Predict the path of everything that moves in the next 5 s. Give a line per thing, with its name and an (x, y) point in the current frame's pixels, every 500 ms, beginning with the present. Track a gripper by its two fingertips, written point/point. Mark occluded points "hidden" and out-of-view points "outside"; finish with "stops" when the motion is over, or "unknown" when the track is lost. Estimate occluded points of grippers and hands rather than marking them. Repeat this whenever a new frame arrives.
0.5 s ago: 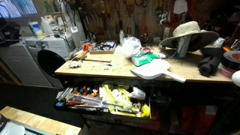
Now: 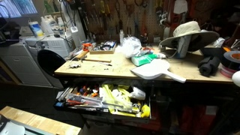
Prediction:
gripper: (10, 39)/outside (10, 39)/outside (26, 43)/(13, 44) (55, 57)/(41, 57) (82, 73)/(66, 75) (92, 88)/(76, 90) (92, 88)/(77, 90) (93, 90)/(78, 91) (100, 108)/(83, 108) (109, 121)/(93, 120) (110, 120)/(94, 118)

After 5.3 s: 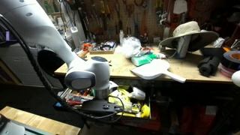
black tool drawer: (104, 100) (104, 100) (104, 100) (104, 98) (105, 95) (107, 91) (109, 87) stops
gripper: (110, 119)/(95, 118) (107, 123)/(100, 123) (105, 118)/(105, 118) (106, 115)/(105, 115) (107, 109)/(107, 109) (109, 102)/(109, 102) (111, 97)/(111, 97) (111, 95)/(111, 95) (111, 95)/(111, 95) (110, 94)/(110, 94) (114, 99)/(111, 98)

